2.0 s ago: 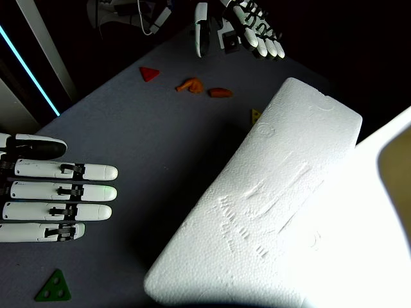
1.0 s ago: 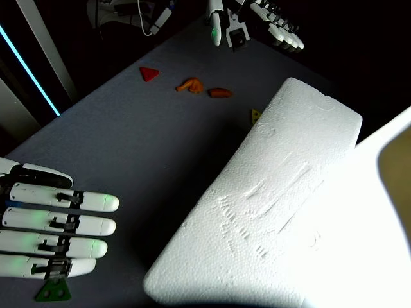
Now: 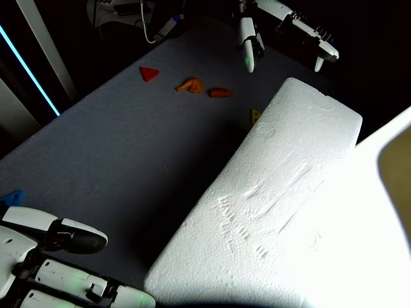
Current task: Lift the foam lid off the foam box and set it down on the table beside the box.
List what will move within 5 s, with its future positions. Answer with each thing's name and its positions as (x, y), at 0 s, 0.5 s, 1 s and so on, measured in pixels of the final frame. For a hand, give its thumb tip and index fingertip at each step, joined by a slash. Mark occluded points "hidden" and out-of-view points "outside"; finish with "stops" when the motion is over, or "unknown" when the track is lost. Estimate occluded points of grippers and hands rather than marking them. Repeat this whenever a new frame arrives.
white foam lid: (265, 207) (265, 207) (265, 207) (265, 207) (265, 207) (265, 207) (267, 207) (270, 204) (273, 192) (267, 175) (244, 155)
left robot hand: (107, 241)/(155, 303) (117, 252)/(163, 305) (128, 263)/(172, 307) (140, 269)/(182, 307) (151, 268)/(191, 307) (160, 256)/(196, 307) (162, 260)/(197, 307) (160, 263)/(196, 307) (159, 251)/(196, 307) (143, 234)/(189, 307) (107, 208)/(162, 278)
right robot hand: (250, 72)/(336, 58) (254, 80)/(337, 70) (258, 87)/(338, 81) (260, 96)/(337, 93) (262, 102)/(338, 100) (264, 105)/(337, 102) (265, 107)/(334, 102) (268, 100)/(339, 97) (272, 88)/(350, 82) (265, 74)/(347, 63) (252, 56)/(333, 40)

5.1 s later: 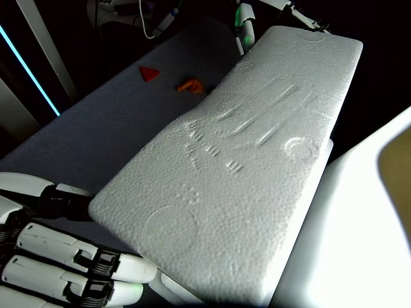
white foam lid: (239, 151) (219, 144) (200, 137) (180, 130) (171, 131) (163, 136) (155, 148) (157, 153) (159, 159) stops
left robot hand: (100, 203)/(156, 272) (83, 190)/(135, 254) (67, 178)/(114, 236) (51, 166)/(92, 218) (50, 162)/(90, 208) (48, 162)/(88, 206) (44, 167)/(84, 215) (47, 173)/(86, 221) (49, 178)/(88, 227) (51, 171)/(92, 216) (79, 162)/(129, 190)
right robot hand: (249, 53)/(330, 35) (236, 45)/(316, 31) (223, 38)/(303, 27) (211, 31)/(289, 23) (199, 34)/(273, 32) (190, 41)/(257, 46) (183, 53)/(243, 67) (183, 56)/(242, 71) (184, 60)/(242, 74) (197, 46)/(265, 52) (203, 51)/(276, 55)

